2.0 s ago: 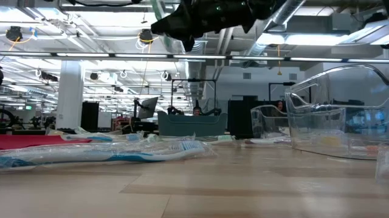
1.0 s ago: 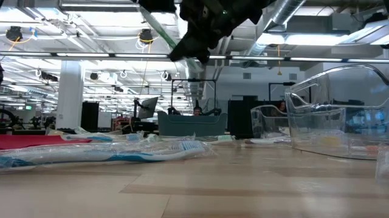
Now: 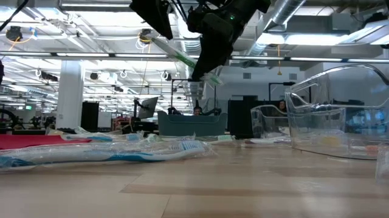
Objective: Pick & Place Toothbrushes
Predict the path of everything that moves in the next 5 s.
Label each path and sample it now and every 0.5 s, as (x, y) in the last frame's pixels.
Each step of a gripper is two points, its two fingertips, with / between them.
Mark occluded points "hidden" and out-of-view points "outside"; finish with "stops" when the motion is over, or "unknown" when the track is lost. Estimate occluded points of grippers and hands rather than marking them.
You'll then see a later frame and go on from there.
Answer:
wrapped green toothbrush: (184, 59) (185, 59) (185, 61) (185, 63) (182, 68) (176, 65) (172, 47) (167, 28) hidden hidden hidden
robot's left gripper: (170, 38)/(164, 36) (169, 52)/(164, 51) (164, 53)/(164, 53) (162, 54)/(162, 53) (157, 55)/(156, 55) (149, 54)/(148, 54) (141, 47)/(141, 46) (135, 30)/(134, 29) outside outside outside
robot's right gripper: (194, 78)/(194, 79) (195, 79)/(195, 79) (195, 79)/(195, 79) (189, 74)/(190, 75) (188, 64)/(189, 67) (198, 64)/(200, 67) (217, 40)/(218, 44) (218, 35)/(219, 39) (219, 39)/(220, 42) outside outside

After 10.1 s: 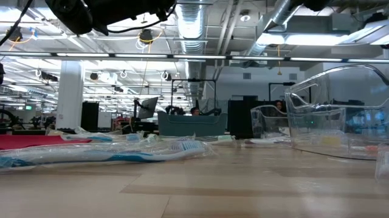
wrapped green toothbrush: hidden hidden hidden hidden hidden (180, 1) (181, 1) (184, 1) (186, 1) (186, 6) (170, 18)
robot's left gripper: outside outside outside outside outside outside outside outside outside (143, 2)/outside (145, 28)/(147, 17)
robot's right gripper: outside outside outside outside outside outside outside outside outside outside (167, 22)/(167, 21)

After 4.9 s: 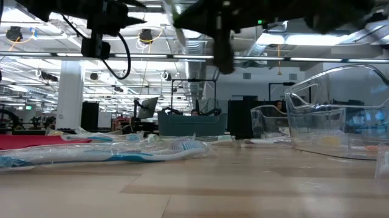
wrapped green toothbrush: (175, 17) (149, 25) (147, 26) (153, 9) (154, 9) (153, 13) (153, 15) (153, 16) (153, 17) stops
clear plastic bin: (343, 112) (334, 113) (330, 113) stops
wrapped orange toothbrush: (368, 148) (348, 148) (342, 148) stops
robot's left gripper: (143, 21)/(145, 9) (153, 49)/(155, 39) (154, 49)/(156, 39) (155, 47)/(156, 37) (152, 25)/(153, 15) (157, 36)/(158, 18) (169, 36)/(168, 12) (170, 28)/(169, 12) (170, 27)/(169, 13) (170, 28)/(170, 15) (178, 28)/(178, 17)
robot's right gripper: (173, 24)/(173, 23) (152, 32)/(152, 32) (155, 34)/(156, 33) (157, 20)/(158, 20) (162, 19)/(162, 18) (159, 22)/(159, 21) (159, 24)/(159, 23) (159, 25)/(159, 24) stops

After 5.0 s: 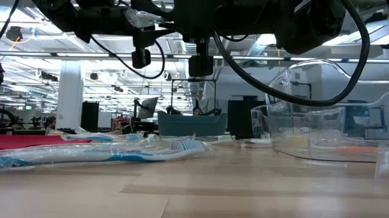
wrapped green toothbrush: (153, 19) (154, 22) (154, 21) (149, 2) (129, 1) (110, 6) (90, 11) (71, 5) (70, 1) (52, 1) (27, 3)
robot's left gripper: (178, 28)/(178, 17) (177, 22)/(177, 20) (177, 20)/(176, 18) (168, 2)/outside outside outside (144, 21)/(144, 19) (109, 14)/(110, 11) (100, 2)/outside outside outside
robot's right gripper: (161, 27)/(161, 25) (162, 29)/(162, 25) (164, 27)/(165, 14) (164, 7)/outside outside outside outside outside outside outside outside

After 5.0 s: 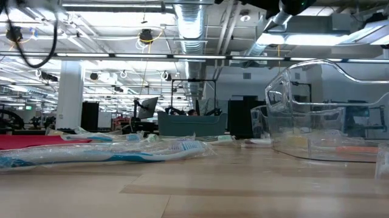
wrapped green toothbrush: (27, 3) (10, 18) (2, 39) (2, 27) (9, 13) (17, 6) (18, 2) (11, 4) (8, 4) (5, 8) (2, 23)

